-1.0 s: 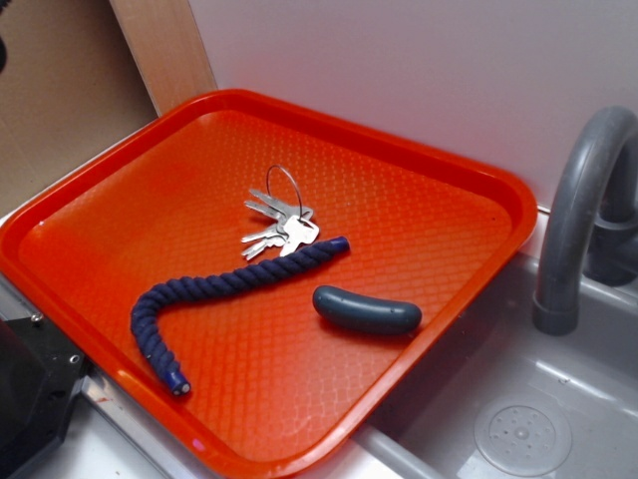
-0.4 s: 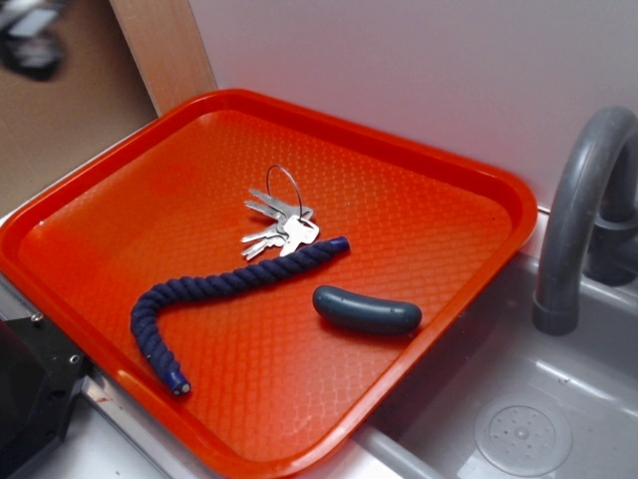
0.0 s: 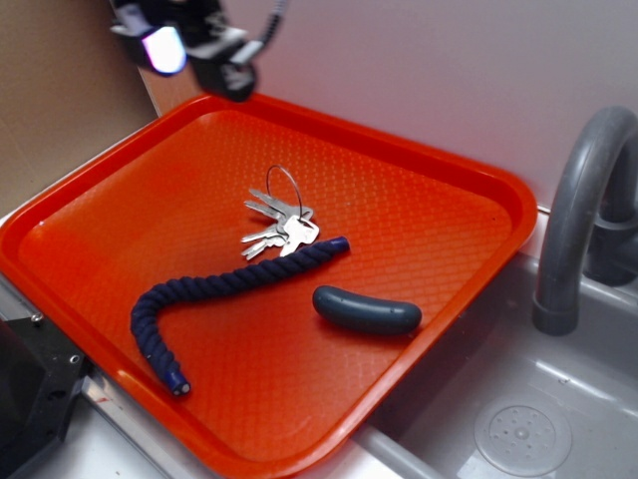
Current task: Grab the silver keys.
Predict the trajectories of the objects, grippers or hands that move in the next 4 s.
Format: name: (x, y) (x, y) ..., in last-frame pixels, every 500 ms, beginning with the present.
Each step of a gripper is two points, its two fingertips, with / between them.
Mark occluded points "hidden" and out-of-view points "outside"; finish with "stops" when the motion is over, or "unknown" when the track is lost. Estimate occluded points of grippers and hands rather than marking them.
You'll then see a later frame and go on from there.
silver keys on a ring: (282, 219) (282, 219) (282, 219) (282, 219) (282, 219) (282, 219) (282, 219) (278, 210) (287, 156)
robot's right gripper: (185, 82)/(236, 105) (257, 93)/(317, 112) (254, 93)/(315, 111) (247, 128)/(330, 132) (277, 169)/(354, 146) (280, 199)/(355, 185) (286, 207)/(338, 199) (304, 213)/(325, 212) (284, 127)/(303, 129)

